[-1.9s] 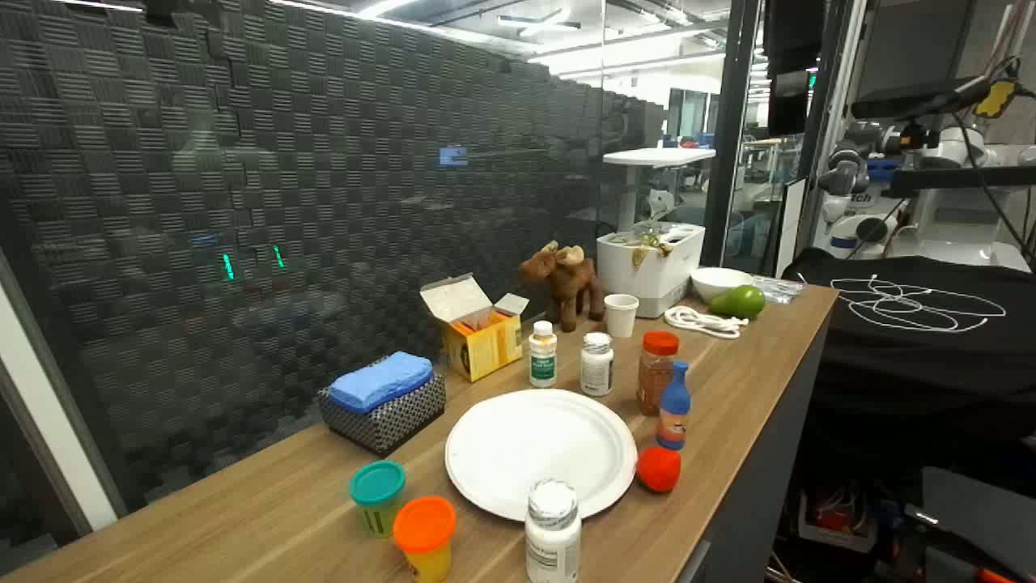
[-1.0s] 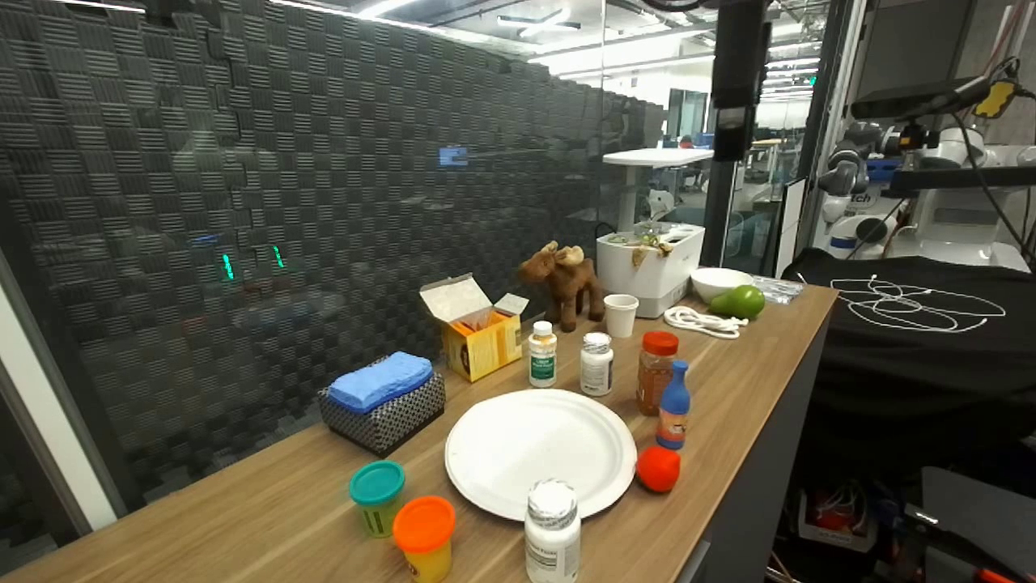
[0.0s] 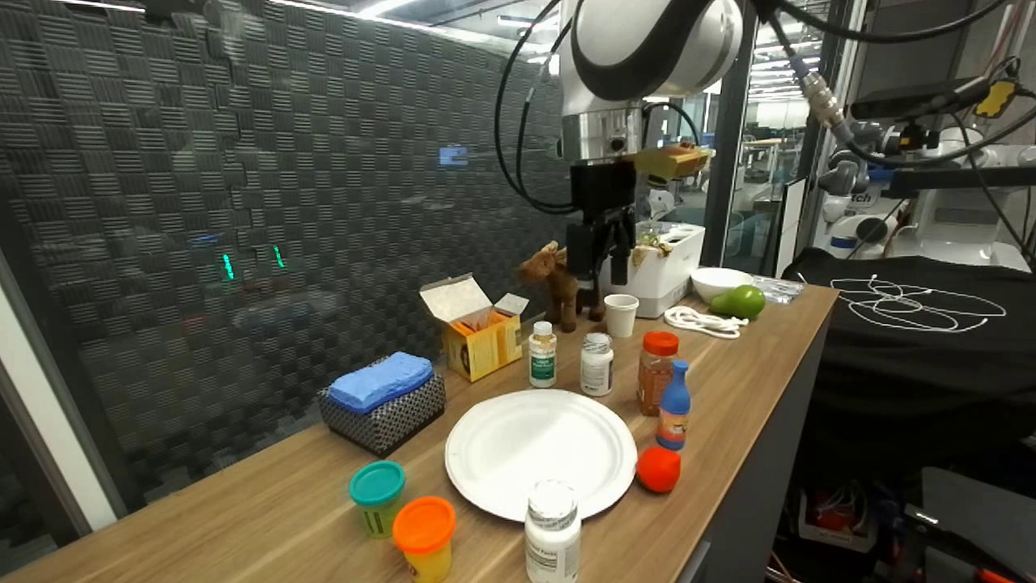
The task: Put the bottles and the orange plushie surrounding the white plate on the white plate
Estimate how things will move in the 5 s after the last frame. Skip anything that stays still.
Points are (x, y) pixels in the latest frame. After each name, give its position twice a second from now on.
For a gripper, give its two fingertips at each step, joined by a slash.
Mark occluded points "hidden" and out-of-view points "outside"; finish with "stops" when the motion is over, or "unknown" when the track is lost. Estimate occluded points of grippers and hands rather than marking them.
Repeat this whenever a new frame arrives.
pill bottle with green label: (542, 355) (542, 355) (542, 355) (544, 353) (547, 345) (520, 338) (515, 369) (513, 402) stops
gripper: (620, 285)/(594, 306) (585, 305)/(555, 325) (561, 315)/(529, 332) (548, 328)/(533, 336) (551, 319)/(541, 326) (516, 302)/(504, 310) (517, 339)/(504, 349) (515, 364)/(500, 373) (511, 363)/(490, 377) (531, 298)/(487, 319) (610, 275)/(574, 297)

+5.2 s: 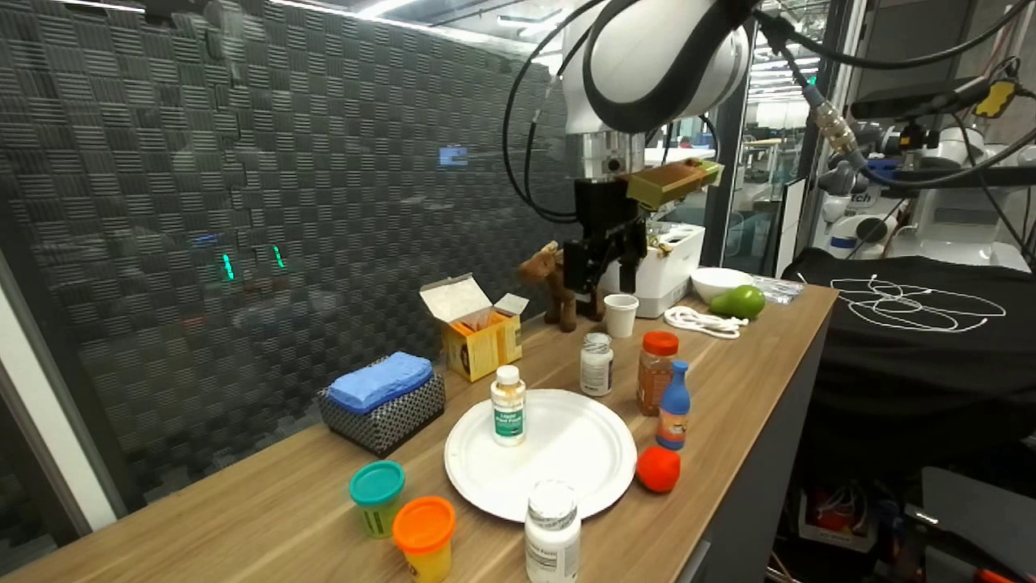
white pill bottle with blue label: (596, 364) (596, 364) (599, 362) (592, 364) (583, 367) (572, 378) (559, 388) (552, 392) (555, 399) stops
gripper: (627, 292)/(592, 315) (623, 324)/(589, 349) (617, 331)/(590, 350) (609, 333)/(592, 344) (593, 316)/(573, 330) (583, 351)/(562, 368) (564, 350)/(542, 363) (560, 360)/(538, 373) (565, 370)/(543, 383) (567, 350)/(526, 374) (552, 291)/(501, 318)

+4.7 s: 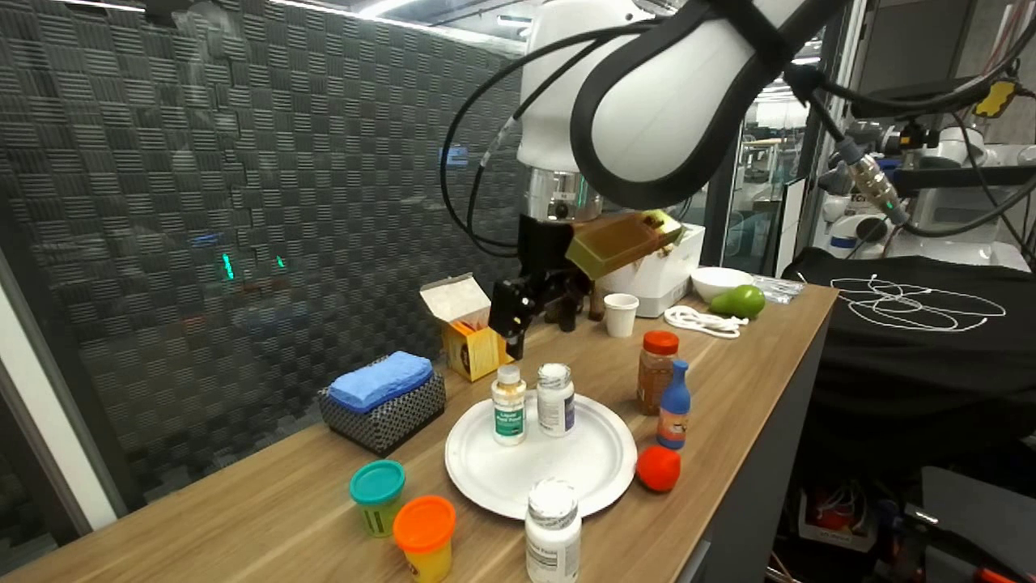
white pill bottle with white label: (552, 534) (552, 534) (552, 534) (552, 534) (552, 534) (551, 534) (546, 531) (530, 487) (515, 443) (505, 433) (497, 431)
gripper: (563, 328)/(516, 355) (550, 287)/(494, 314) (587, 357)/(522, 400) (609, 430)/(550, 488) (596, 470)/(539, 536) (577, 496)/(546, 537) (568, 495)/(544, 527) (537, 411)/(510, 432) (535, 406)/(509, 423) (526, 414)/(502, 433) (515, 405)/(491, 423)

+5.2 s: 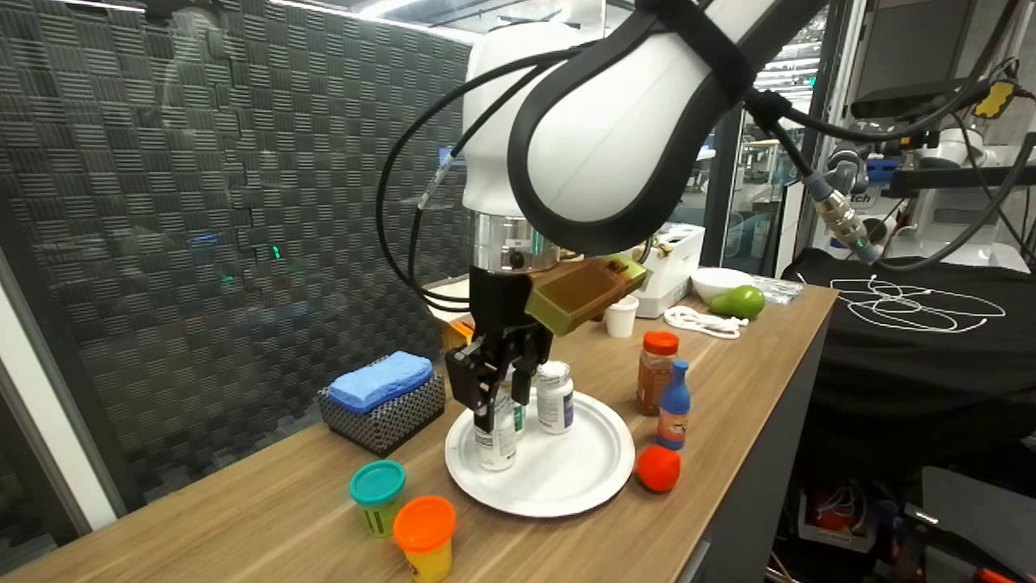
green tub with teal lid: (379, 497) (379, 497) (379, 497) (379, 497) (379, 497) (378, 493) (377, 477) (386, 407) (445, 344) (532, 339) (588, 381)
gripper: (518, 403)/(486, 426) (482, 374)/(424, 415) (464, 415)/(405, 467) (438, 437)/(377, 493) (422, 444)/(361, 502) (410, 469)/(361, 518) (392, 463)/(357, 495) (398, 385)/(361, 410) (461, 325)/(425, 349) (544, 323)/(511, 347) (597, 366)/(568, 389)

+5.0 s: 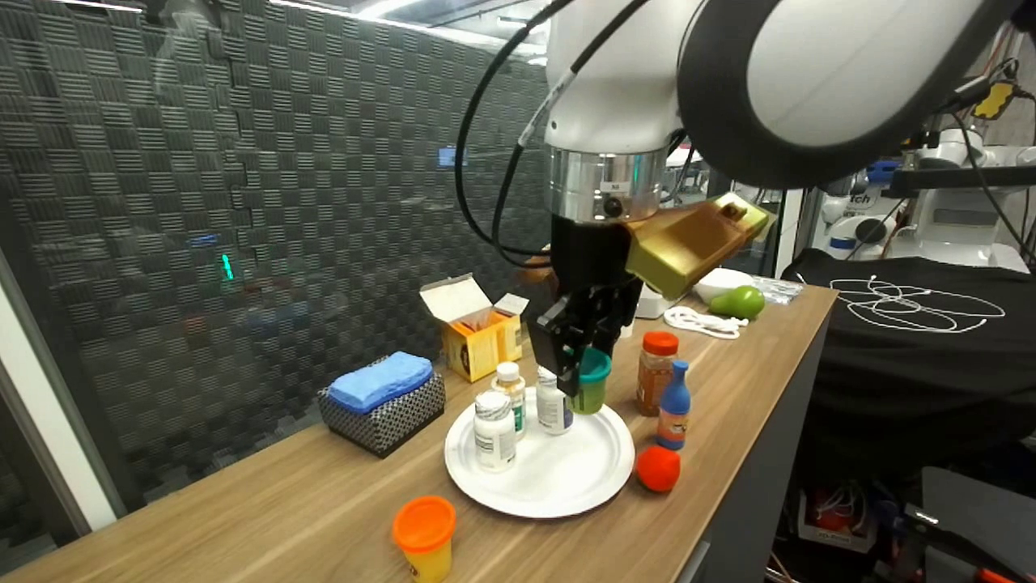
green tub with teal lid: (588, 381) (569, 414) (554, 434) (541, 451) (534, 463) stops
yellow tub with orange lid: (426, 539) (426, 539) (426, 539) (426, 539) (426, 539) (426, 539) (426, 539) (425, 540) (423, 541) (421, 537) (417, 496)
gripper: (597, 366)/(568, 389) (581, 403)/(551, 423) (575, 436)/(544, 456) (551, 438)/(519, 457) (549, 447)/(512, 472) (536, 376)/(478, 413) (510, 398)/(440, 448) (499, 479)/(429, 549) (465, 503)/(395, 578) (445, 515)/(403, 559) (442, 485)/(404, 520)

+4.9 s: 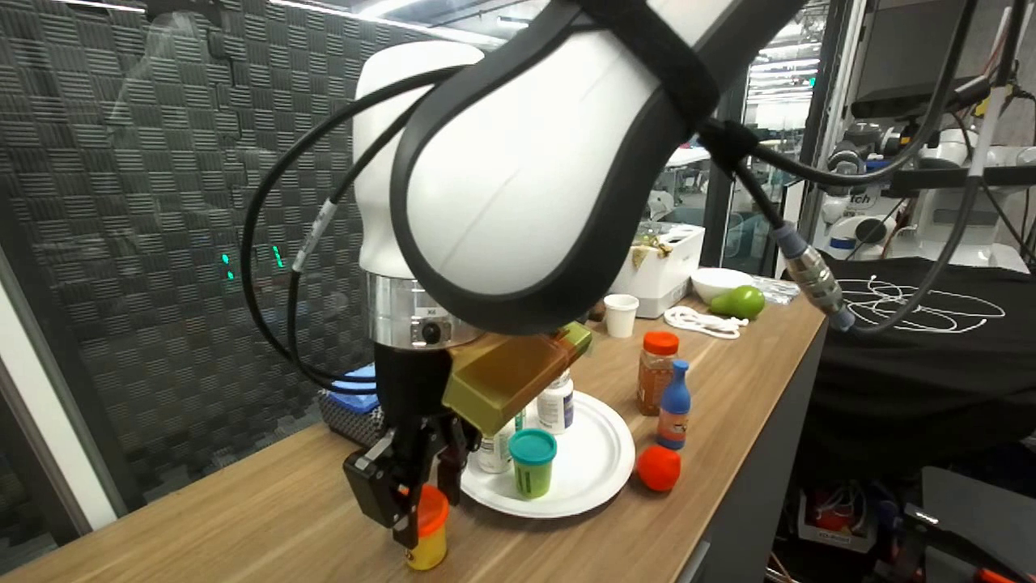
yellow tub with orange lid: (421, 526) (407, 414) (463, 337) (531, 344) (551, 363) (554, 389) (549, 403) (545, 421) stops
gripper: (446, 500)/(408, 538) (431, 393)/(391, 419) (485, 319)/(449, 337) (552, 327)/(519, 344) (582, 349)/(550, 365) (577, 378)/(545, 391) (570, 393)/(538, 404) (574, 393)/(532, 407) (581, 383)/(524, 403) (608, 307)/(552, 325) (673, 285)/(611, 299)

